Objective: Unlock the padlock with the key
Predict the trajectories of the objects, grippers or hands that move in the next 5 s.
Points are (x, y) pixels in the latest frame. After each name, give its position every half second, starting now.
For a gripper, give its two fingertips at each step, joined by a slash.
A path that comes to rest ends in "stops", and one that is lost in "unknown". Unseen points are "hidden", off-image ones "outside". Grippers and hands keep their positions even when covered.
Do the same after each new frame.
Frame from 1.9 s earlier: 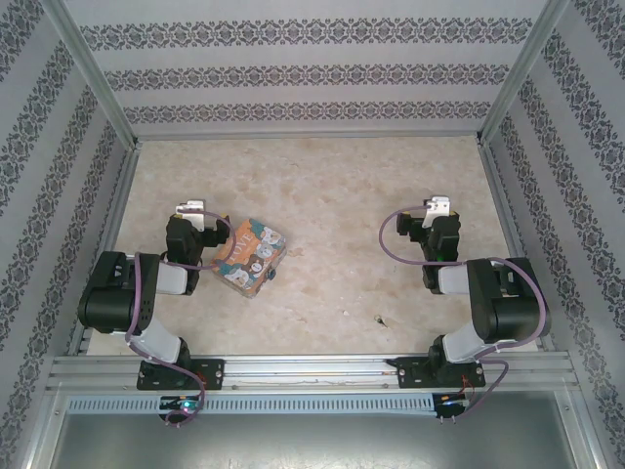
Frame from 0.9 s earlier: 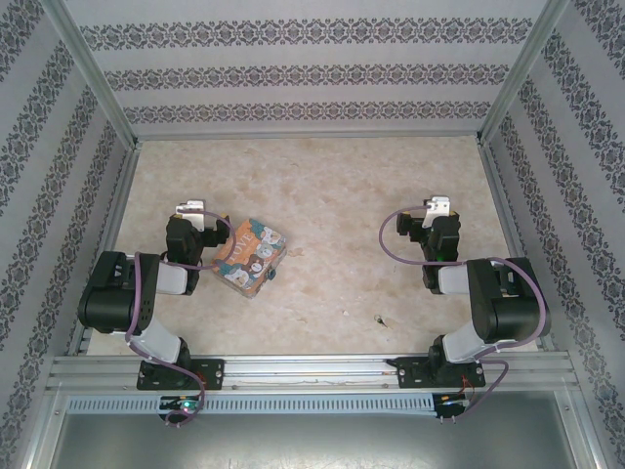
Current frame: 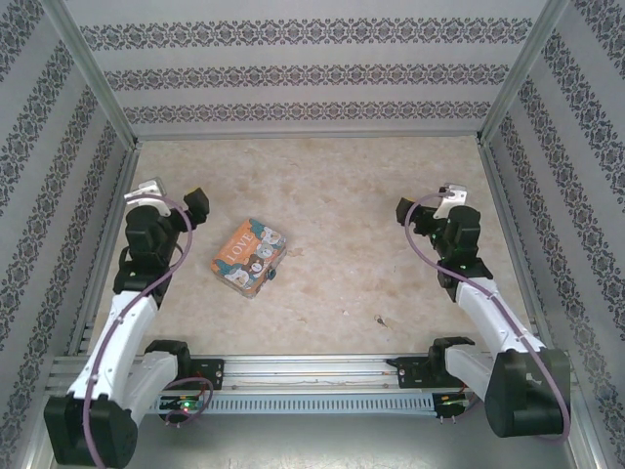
orange cartoon tin box: (249, 257) (249, 257) (249, 257) (249, 257) (254, 255) (268, 248) (290, 235) (305, 227) stops
small blue padlock: (271, 275) (271, 275) (271, 275) (271, 275) (275, 274) (283, 268) (291, 258) (297, 250) stops
robot's left gripper: (162, 201)/(196, 191) (190, 263)/(215, 243) (213, 289)/(232, 266) (223, 280)/(239, 256) (230, 279)/(245, 256) (243, 266)/(261, 243) (263, 236)/(285, 216) (278, 214)/(300, 198) (281, 213)/(304, 198) (254, 199)/(278, 187) (228, 224)/(256, 215)
robot's right gripper: (405, 199)/(437, 204) (335, 218)/(361, 220) (283, 226)/(309, 223) (265, 232)/(290, 229) (263, 235)/(281, 234) (283, 235)/(300, 235) (307, 230)/(325, 232) (314, 240)/(332, 243) (316, 241)/(337, 244) (345, 240)/(370, 240) (357, 260)/(379, 241)

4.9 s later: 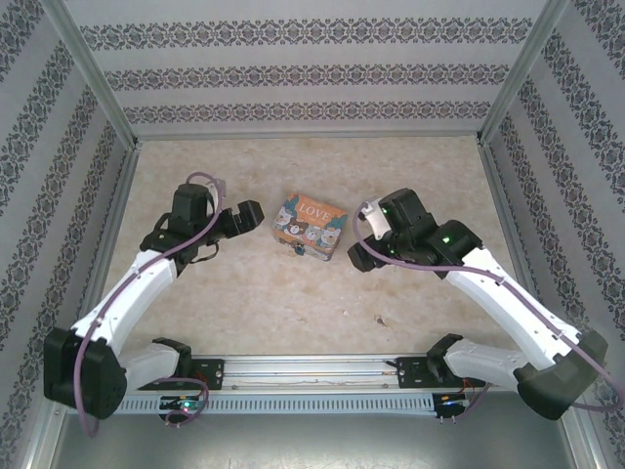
robot's left gripper: (233, 222)/(260, 212) (220, 238)/(249, 230) (216, 242)/(245, 233) (214, 244)/(244, 235) (214, 244)/(243, 234) (214, 245)/(243, 235) (215, 247)/(244, 236) (215, 247)/(245, 237) (220, 243)/(248, 233) (249, 231)/(263, 210) (276, 229)/(275, 204)
robot's right gripper: (354, 253)/(379, 238) (380, 301)/(392, 280) (385, 317)/(391, 299) (383, 328)/(386, 311) (379, 326)/(382, 314) (376, 314)/(376, 314) (376, 317)/(378, 310) (380, 321)/(380, 320) (361, 275)/(361, 275) (338, 224)/(338, 224) (325, 214)/(325, 214)

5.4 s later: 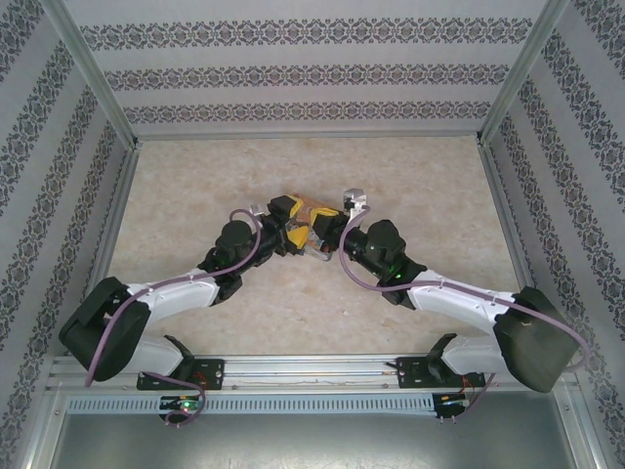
small metal key: (310, 215) (305, 217) (303, 216) (301, 212) (296, 204) (289, 196) (282, 190) (285, 192) (287, 194) (296, 203) hidden
robot's left gripper: (306, 226)/(301, 202) (308, 219)/(301, 200) (304, 216)/(299, 206) (303, 214)/(300, 209) (300, 210)/(300, 210) (286, 195)/(286, 195) (280, 182)/(280, 182) (285, 185)/(285, 185) (283, 183)/(283, 183) (251, 181)/(258, 178) (240, 215)/(254, 193)
robot's right gripper: (313, 212)/(313, 212) (307, 215)/(308, 215) (308, 214)/(309, 213) (308, 214)/(308, 214) (308, 216)/(308, 216) (328, 206)/(337, 202) (318, 198)/(321, 194) (290, 202)/(292, 200) (289, 198)/(289, 198) (298, 209)/(298, 209) (305, 216)/(305, 216)

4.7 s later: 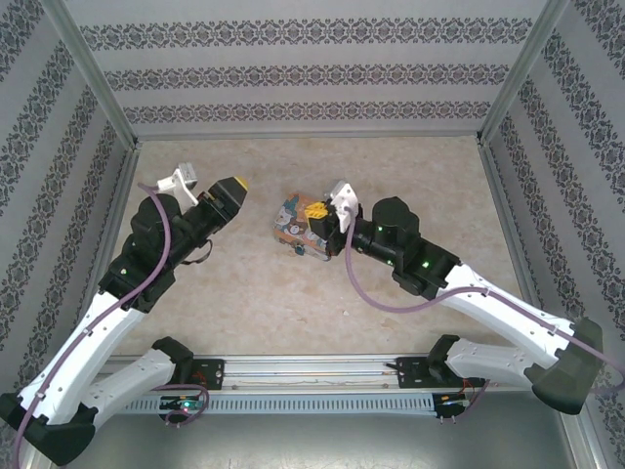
small metal key: (305, 210) hidden hidden (266, 220) (265, 217) (265, 213) (273, 212) (281, 211) stops
robot's left gripper: (236, 191)/(245, 182) (243, 219)/(257, 196) (258, 218)/(268, 199) (266, 220)/(269, 207) (267, 212)/(267, 212) (259, 205)/(259, 205) (266, 194)/(266, 194) (282, 200)/(282, 200) (283, 197)/(283, 197) (283, 197)/(283, 197) (275, 197)/(279, 197)
robot's right gripper: (305, 212)/(305, 212) (301, 218)/(302, 218) (284, 216)/(284, 216) (275, 214)/(275, 214) (274, 216)/(274, 216) (282, 222)/(292, 203) (312, 206)/(324, 197) (298, 213)/(302, 210) (283, 215)/(285, 212) stops

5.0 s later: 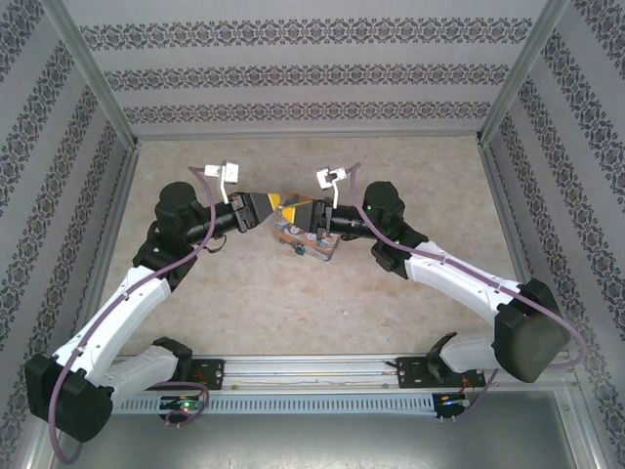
small metal key: (280, 207) (296, 224) hidden hidden hidden hidden hidden hidden hidden hidden hidden
robot's left gripper: (275, 197)/(279, 197) (249, 214)/(261, 214) (252, 252)/(266, 250) (266, 251)/(281, 253) (278, 251)/(292, 254) (286, 253)/(300, 256) (290, 251)/(303, 253) (293, 246)/(305, 248) (299, 248)/(310, 249) stops
robot's right gripper: (284, 212)/(284, 212) (306, 226)/(306, 226) (319, 235)/(319, 235) (313, 233)/(313, 233) stops

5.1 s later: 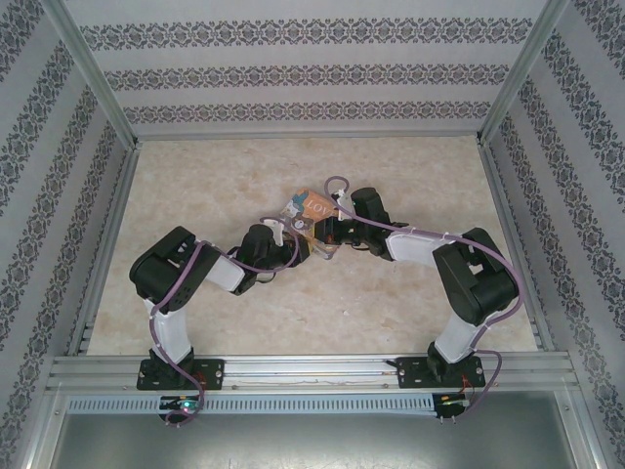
small metal key: hidden hidden (330, 268) (328, 267) (322, 263) (319, 259) (316, 257) (316, 256) (314, 253) (311, 248) (310, 247)
robot's right gripper: (312, 232)/(312, 232) (323, 230)/(324, 230) (334, 265)/(334, 265) (330, 275)/(330, 275) (326, 269)/(326, 269) (323, 263)/(323, 263) (321, 261)/(321, 261) (321, 259)/(321, 259) (317, 257)/(317, 257) (313, 250)/(313, 250) (311, 249)/(311, 249)

